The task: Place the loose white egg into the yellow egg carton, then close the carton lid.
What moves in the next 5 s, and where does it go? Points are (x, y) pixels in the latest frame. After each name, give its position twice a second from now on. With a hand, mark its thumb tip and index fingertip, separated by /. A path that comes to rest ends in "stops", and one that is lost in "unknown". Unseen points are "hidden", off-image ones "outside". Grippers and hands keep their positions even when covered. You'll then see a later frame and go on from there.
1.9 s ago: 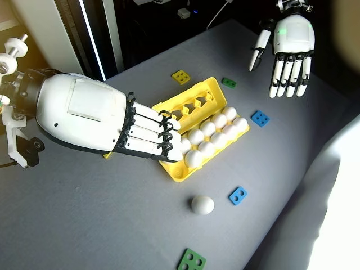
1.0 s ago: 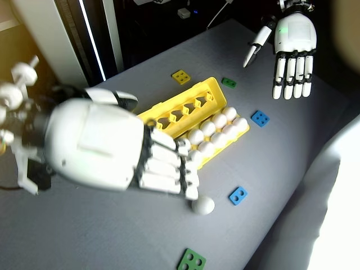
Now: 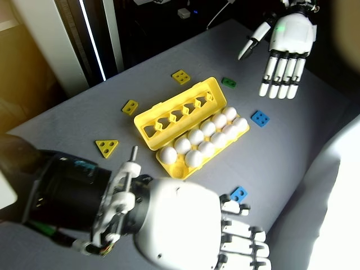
white egg: hidden hidden hidden (208, 203) (213, 196) (216, 193) (218, 190) (220, 187) (219, 186) (218, 186) (215, 185)
left robot hand: (194, 191)/(249, 210) (195, 191)/(246, 218) (196, 191)/(243, 227) (196, 190)/(241, 235) (201, 188)/(244, 229) (203, 183)/(244, 221) (205, 178)/(243, 212) (206, 173)/(243, 203) (205, 173)/(244, 200) (206, 173)/(246, 195) (202, 175)/(241, 196)
right robot hand: (238, 60)/(262, 96) (235, 53)/(253, 90) (231, 46)/(245, 85) (227, 39)/(236, 79) (221, 38)/(227, 79) (219, 38)/(224, 79) (218, 39)/(223, 79) stops

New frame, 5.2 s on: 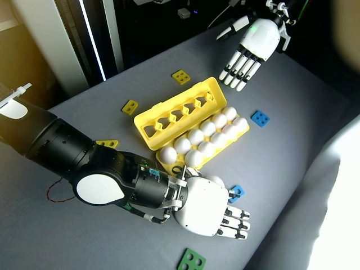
white egg: (214, 185) (212, 187) (206, 188) hidden hidden hidden hidden hidden hidden hidden hidden
left robot hand: (201, 176)/(239, 196) (201, 177)/(239, 195) (199, 176)/(235, 196) (199, 178)/(235, 198) (195, 179)/(234, 194) (190, 174)/(232, 183) (186, 156)/(228, 165) (177, 147)/(217, 156) (169, 155)/(207, 164) stops

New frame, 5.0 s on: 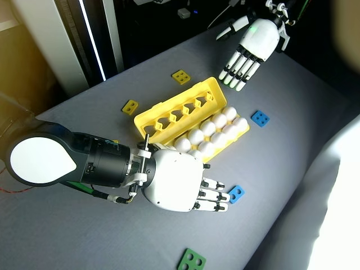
yellow egg carton lid: (180, 114) (180, 114) (180, 114) (180, 114) (180, 114) (180, 114) (180, 114) (180, 114) (180, 114) (192, 118) (201, 125)
left robot hand: (172, 155)/(209, 167) (176, 152)/(211, 167) (178, 149)/(212, 167) (178, 146)/(221, 167) (151, 140)/(201, 169) (106, 133)/(155, 175) (97, 129)/(146, 179) (97, 128)/(146, 176) (97, 127)/(146, 174) stops
right robot hand: (216, 39)/(220, 79) (216, 39)/(220, 79) (216, 39)/(220, 79) (214, 39)/(218, 79) (211, 41)/(216, 80) (208, 45)/(214, 82) (204, 46)/(210, 83) (199, 46)/(203, 85) (194, 46)/(196, 86) (199, 48)/(204, 90) (204, 51)/(211, 92)

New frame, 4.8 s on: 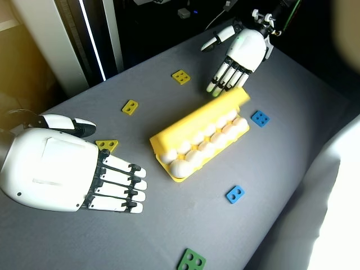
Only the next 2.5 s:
yellow egg carton lid: (199, 121) (203, 132) (204, 136) stops
left robot hand: (96, 128)/(146, 174) (94, 129)/(144, 173) (94, 129)/(144, 172) (95, 128)/(144, 170) stops
right robot hand: (201, 50)/(208, 92) (207, 52)/(215, 93) (221, 45)/(231, 85) (229, 36)/(241, 77) (229, 36)/(240, 76) (226, 40)/(238, 80)

